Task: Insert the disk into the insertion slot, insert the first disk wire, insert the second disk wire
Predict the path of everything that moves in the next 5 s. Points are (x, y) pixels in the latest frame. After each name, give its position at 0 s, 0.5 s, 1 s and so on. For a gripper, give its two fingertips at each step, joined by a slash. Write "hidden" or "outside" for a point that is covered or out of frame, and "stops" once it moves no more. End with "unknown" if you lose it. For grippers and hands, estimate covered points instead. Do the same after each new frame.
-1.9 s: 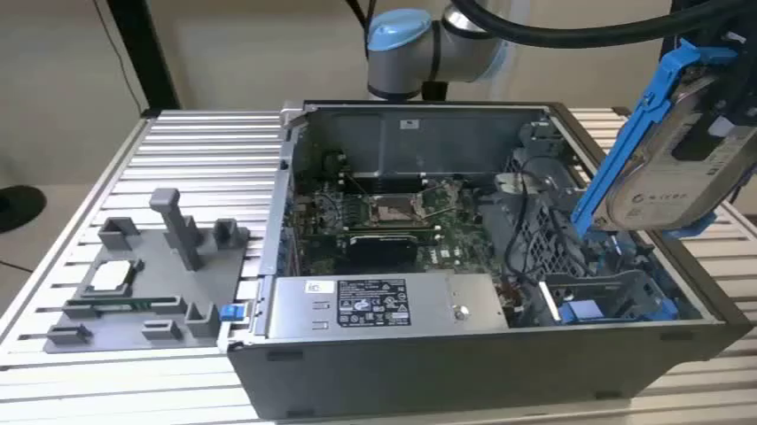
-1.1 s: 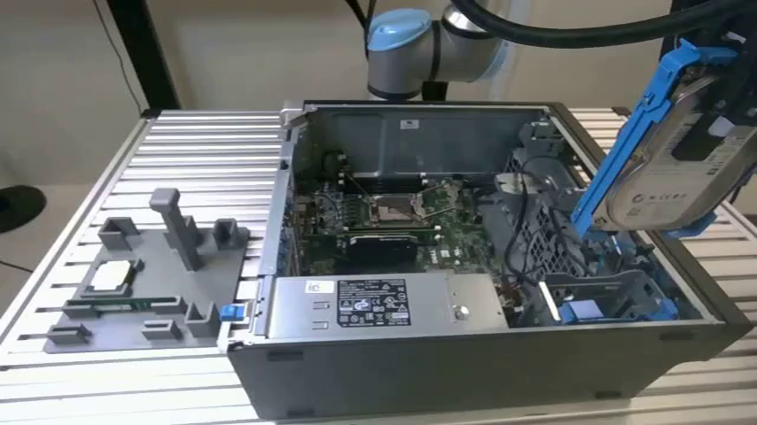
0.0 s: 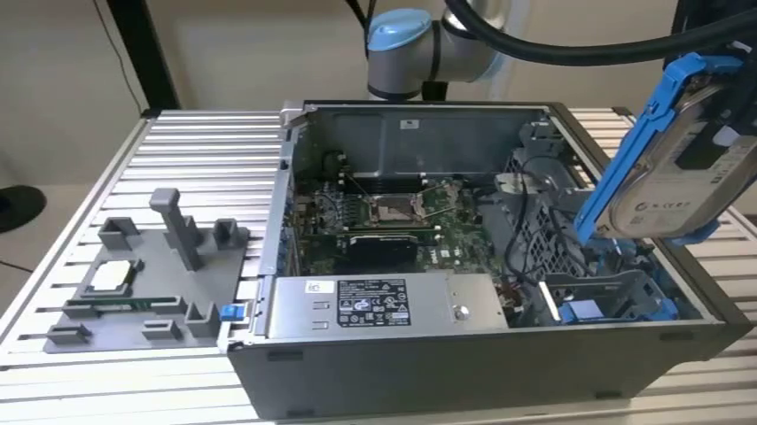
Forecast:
hard disk in blue caddy: (694, 157) (692, 164) (690, 169) (687, 172) (685, 176) (684, 177) (683, 177) (681, 177) (674, 182) (670, 189) (667, 195)
gripper: (681, 154)/(681, 154) (679, 160)/(679, 160) (676, 164)/(676, 164) (673, 168)/(673, 168) (670, 172)/(670, 172) (669, 173)/(669, 173) (668, 173)/(668, 173) (666, 173)/(666, 173) (659, 177)/(659, 177) (655, 185)/(655, 185) (654, 191)/(654, 191)

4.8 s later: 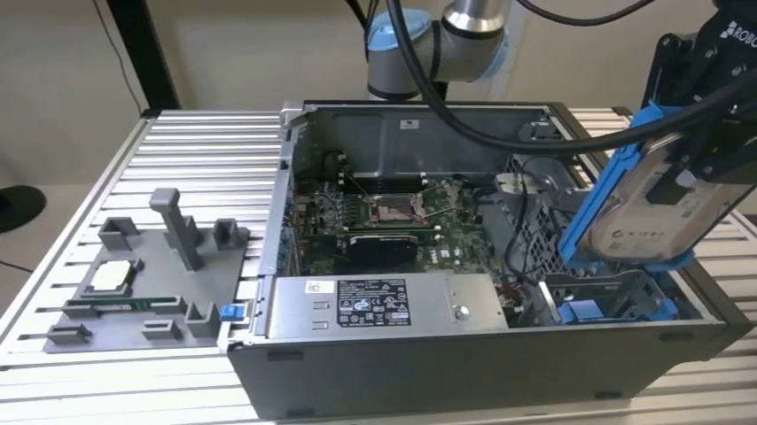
hard disk in blue caddy: (667, 194) (667, 197) (667, 199) (665, 201) (664, 203) (663, 204) (662, 206) (660, 208) (659, 211) stops
gripper: (654, 189)/(654, 189) (654, 193)/(654, 193) (654, 193)/(654, 193) (654, 195)/(654, 195) (652, 196)/(652, 196) (650, 199)/(650, 199) (649, 202)/(649, 202) (648, 203)/(648, 203) (647, 203)/(647, 203) (646, 206)/(646, 206) (644, 209)/(644, 209)

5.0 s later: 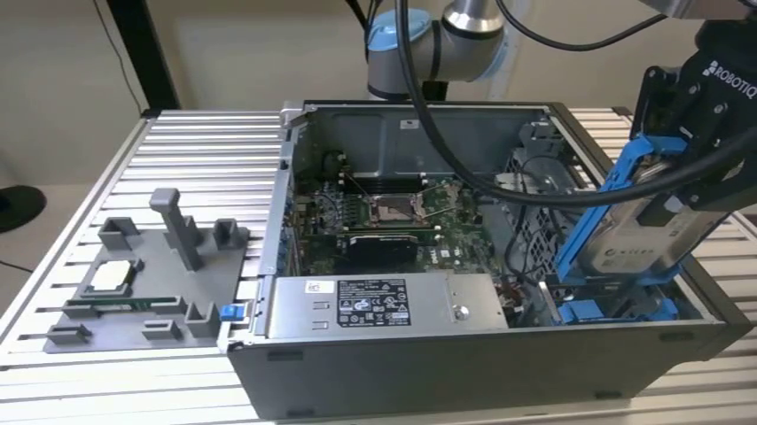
hard disk in blue caddy: (656, 215) (654, 220) (651, 224) (649, 229) (644, 236) (640, 242) (636, 249) (632, 254) (629, 259) (625, 265) (621, 272)
gripper: (644, 209)/(644, 209) (643, 214)/(643, 214) (638, 221)/(638, 221) (637, 225)/(637, 225) (633, 231)/(633, 231) (628, 237)/(628, 237) (623, 244)/(623, 244) (619, 250)/(619, 250) (615, 256)/(615, 256) (615, 256)/(615, 256) (599, 214)/(650, 285)

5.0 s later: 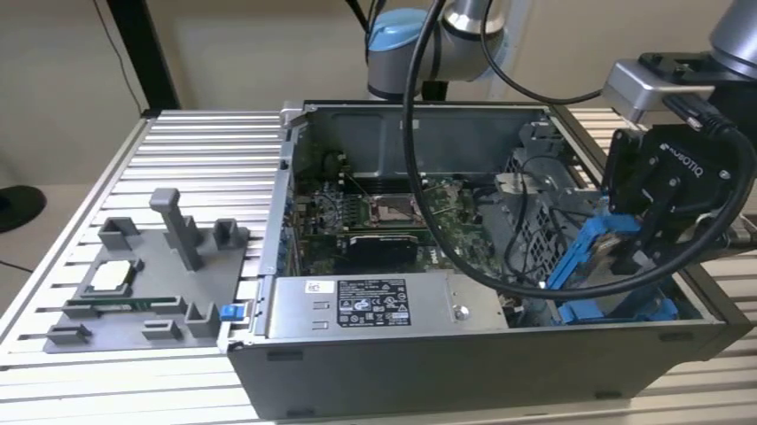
hard disk in blue caddy: (621, 272) (612, 285) (603, 298) (593, 311) (588, 319) stops
gripper: (599, 214)/(650, 285) (600, 213)/(651, 285) (600, 212)/(652, 283) (602, 210)/(654, 281) (604, 206)/(657, 277) (604, 202)/(657, 273) (606, 196)/(659, 267) (613, 185)/(669, 255) (612, 184)/(668, 254) (605, 186)/(658, 254) (599, 187)/(650, 253)

